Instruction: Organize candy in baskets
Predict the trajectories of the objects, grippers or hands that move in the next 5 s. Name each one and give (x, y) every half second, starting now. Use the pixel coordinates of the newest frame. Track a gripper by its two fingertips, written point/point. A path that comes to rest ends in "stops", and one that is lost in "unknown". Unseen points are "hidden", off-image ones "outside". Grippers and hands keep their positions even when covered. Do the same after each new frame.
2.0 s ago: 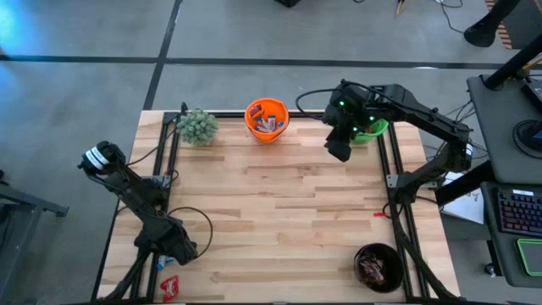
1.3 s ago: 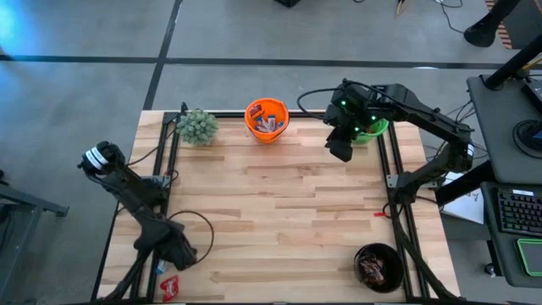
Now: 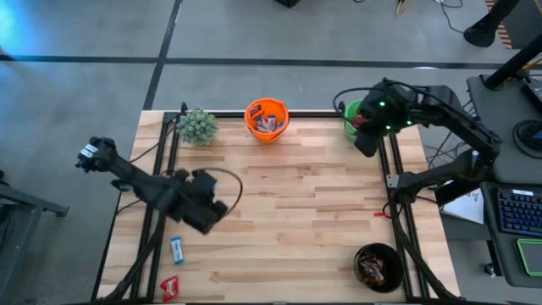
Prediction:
blue and white candy bar: hidden hidden (227, 92) (243, 95) (260, 93) (266, 104) (266, 125) stops
robot's left gripper: (213, 191)/(213, 191) (214, 144)/(214, 144) (219, 113)/(219, 113) (242, 100)/(242, 100) (259, 100)/(259, 100) (263, 90)/(264, 92) (251, 103)/(253, 107) (243, 120)/(244, 124) (234, 126)/(236, 130) (214, 133)/(216, 137) (198, 156)/(199, 160)
robot's right gripper: (354, 134)/(356, 131) (361, 122)/(364, 118) (349, 117)/(351, 113) (349, 113)/(352, 109) (347, 111)/(350, 108) (345, 110)/(348, 107) (345, 110)/(348, 106) (345, 110)/(348, 106) (336, 120)/(338, 116) (313, 133)/(315, 129) (292, 149)/(294, 145)

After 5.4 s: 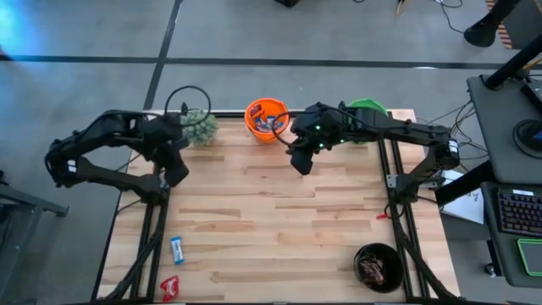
blue and white candy bar: (177, 251) (177, 251) (177, 251) (177, 251) (177, 251) (177, 251) (177, 251) (178, 251) (179, 253) (186, 259) (201, 249)
robot's left gripper: (186, 170)/(188, 173) (173, 188)/(179, 194) (171, 206)/(179, 211) (172, 219)/(182, 224) (167, 233)/(178, 236) (170, 246)/(180, 248) (170, 251)/(181, 253) (172, 247)/(182, 249) (177, 249)/(181, 250) (185, 259)/(186, 259) (210, 252)/(210, 252)
robot's right gripper: (287, 152)/(288, 149) (286, 148)/(288, 144) (295, 152)/(296, 149) (307, 152)/(309, 148) (317, 153)/(318, 149) (323, 156)/(324, 152) (323, 157)/(324, 153) (323, 162)/(324, 157) stops

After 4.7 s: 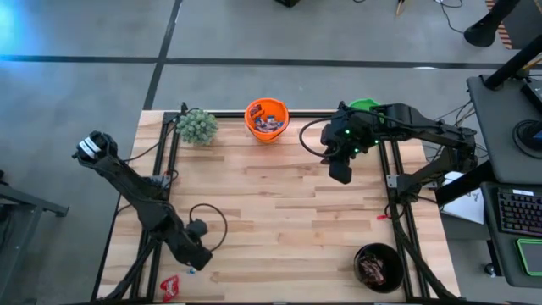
blue and white candy bar: (191, 263) (210, 237) (221, 207) (228, 191) (239, 174) (248, 167) (256, 163) (257, 161) (257, 157) (263, 142) (283, 122)
robot's left gripper: (197, 260)/(197, 260) (217, 237)/(217, 237) (225, 208)/(225, 208) (232, 188)/(232, 188) (242, 172)/(242, 172) (254, 166)/(254, 166) (260, 163)/(260, 163) (263, 160)/(263, 160) (262, 152)/(262, 154) (255, 135)/(257, 146) (248, 126)/(251, 137)
robot's right gripper: (322, 163)/(322, 158) (322, 166)/(323, 162) (307, 173)/(308, 169) (280, 181)/(280, 176) (263, 183)/(263, 173) (257, 177)/(258, 164) (254, 168)/(255, 155) (256, 164)/(256, 163) (256, 162)/(257, 161) (261, 149)/(261, 148) (281, 127)/(281, 126)

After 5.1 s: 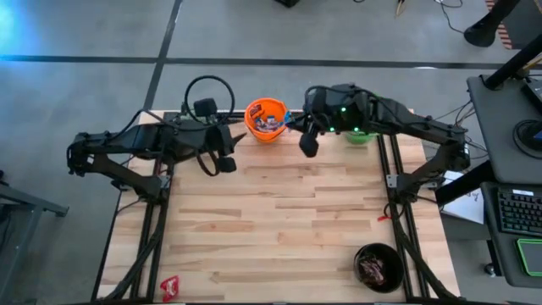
blue and white candy bar: (287, 118) (314, 108) (287, 100) (272, 95) (265, 102) (257, 124) stops
robot's left gripper: (244, 121)/(247, 132) (235, 105)/(239, 115) (227, 92)/(232, 101) (226, 92)/(231, 100) (225, 93)/(230, 102) (209, 113)/(215, 121) (203, 141)/(208, 148) (201, 165)/(205, 173) (186, 206)/(188, 215) (165, 244)/(165, 254) (148, 261)/(147, 272)
robot's right gripper: (286, 123)/(286, 123) (312, 114)/(312, 114) (283, 108)/(283, 107) (270, 100)/(271, 100) (266, 100)/(268, 95) (265, 98)/(268, 93) (266, 97)/(269, 91) (268, 97)/(271, 91) (278, 97)/(281, 92) (283, 110)/(286, 105) (277, 128)/(280, 123)

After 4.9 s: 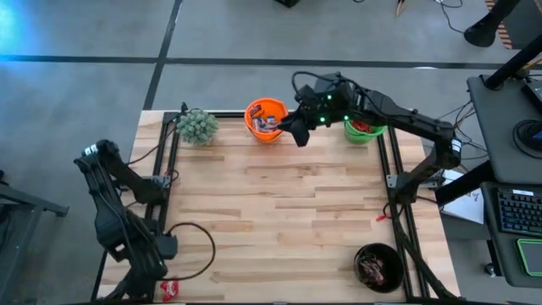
robot's left gripper: (148, 261)/(147, 272) (157, 255)/(156, 269) (150, 262)/(149, 274) (168, 282)/(167, 293) (163, 287)/(163, 297) (165, 285)/(166, 294) (167, 284)/(168, 293) (167, 291)/(167, 291) stops
robot's right gripper: (278, 126)/(281, 121) (275, 140)/(278, 135) (274, 154)/(276, 148) (274, 161)/(276, 155) stops

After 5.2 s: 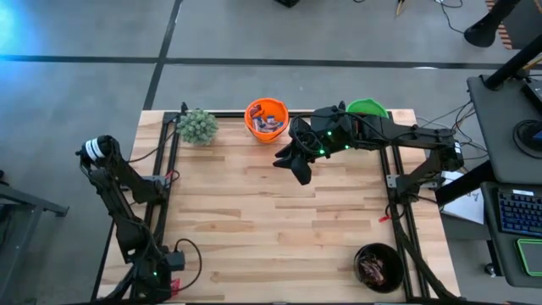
red candy packet: (172, 287) (171, 281) (171, 280) (171, 280) (179, 277) (187, 273) (201, 261) (218, 244) (235, 227) (241, 224) (244, 224)
robot's left gripper: (166, 289)/(166, 289) (166, 284)/(166, 284) (166, 282)/(166, 282) (166, 283)/(166, 283) (170, 283)/(170, 283) (181, 276)/(181, 276) (199, 263)/(199, 263) (215, 250)/(215, 250) (231, 230)/(231, 230) (243, 214)/(243, 214) (243, 215)/(243, 215)
robot's right gripper: (274, 164)/(276, 157) (275, 170)/(276, 163) (278, 174)/(280, 167) (276, 181)/(278, 176) (268, 194)/(269, 189) (266, 202)/(266, 200) (267, 208)/(267, 205) (267, 209)/(267, 206) (268, 211)/(268, 208) (266, 207)/(267, 204) (250, 215)/(252, 215)

